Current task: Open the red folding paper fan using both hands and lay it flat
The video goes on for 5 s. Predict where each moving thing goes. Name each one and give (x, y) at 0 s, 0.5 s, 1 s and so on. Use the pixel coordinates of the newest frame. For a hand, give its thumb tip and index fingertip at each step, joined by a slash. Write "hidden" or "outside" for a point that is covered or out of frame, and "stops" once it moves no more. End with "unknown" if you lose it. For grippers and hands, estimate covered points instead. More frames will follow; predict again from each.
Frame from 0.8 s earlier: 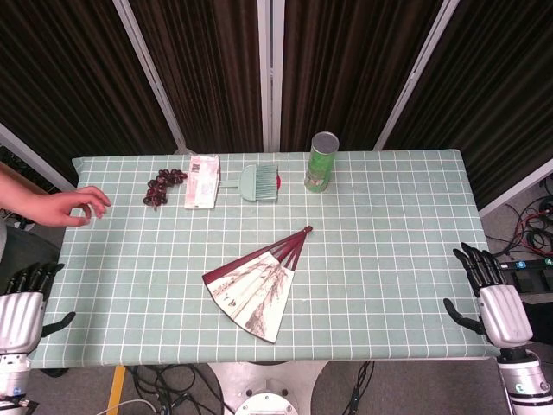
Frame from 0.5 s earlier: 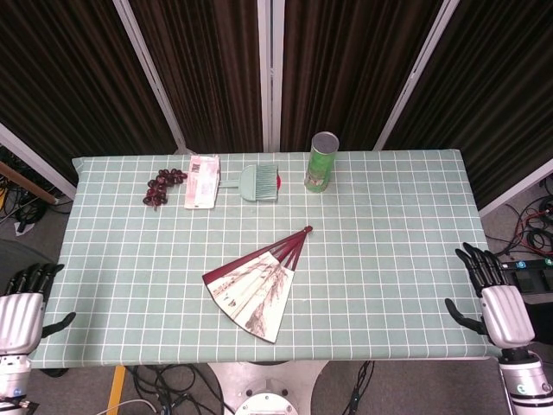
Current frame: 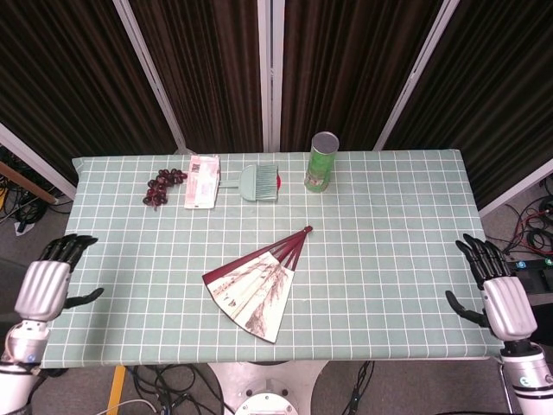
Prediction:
red folding paper fan: (258, 285) (258, 285) (258, 285) (258, 285) (258, 285) (258, 285) (259, 290) (243, 280) (225, 253) (228, 251) (231, 254)
left robot hand: (103, 290)/(97, 239) (188, 262)/(197, 217) (232, 263)/(242, 225) (251, 266)/(258, 229) (258, 267)/(262, 234) (259, 266)/(263, 240) (260, 266)/(260, 250) (246, 256)/(244, 245) (221, 241)/(217, 231) (215, 245)/(209, 235) (219, 250)/(212, 241)
right robot hand: (448, 292)/(456, 241) (456, 290)/(467, 239) (461, 290)/(472, 239) (461, 289)/(473, 238) (464, 289)/(475, 238) (465, 288)/(476, 237) (467, 288)/(481, 237) (454, 289)/(462, 238) (401, 287)/(395, 250) (342, 269)/(327, 244) (302, 252)/(287, 231)

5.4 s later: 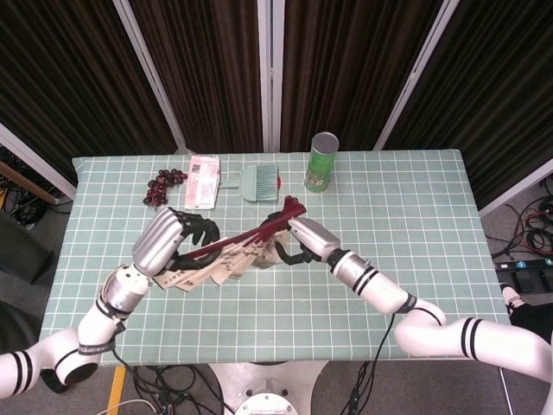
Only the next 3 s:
red folding paper fan: (229, 250) (251, 238) (269, 233) (276, 235) (276, 246) (278, 257) (285, 258)
left robot hand: (220, 250)/(213, 241) (204, 253)/(202, 244) (204, 261)/(210, 253) (213, 269)/(224, 259) (220, 285)/(238, 264) (227, 301)/(251, 259) (237, 304)/(255, 251)
right robot hand: (276, 243)/(263, 226) (307, 222)/(292, 208) (338, 224)/(329, 209) (353, 236)/(346, 223) (360, 252)/(350, 233) (372, 267)/(361, 228) (385, 276)/(377, 222)

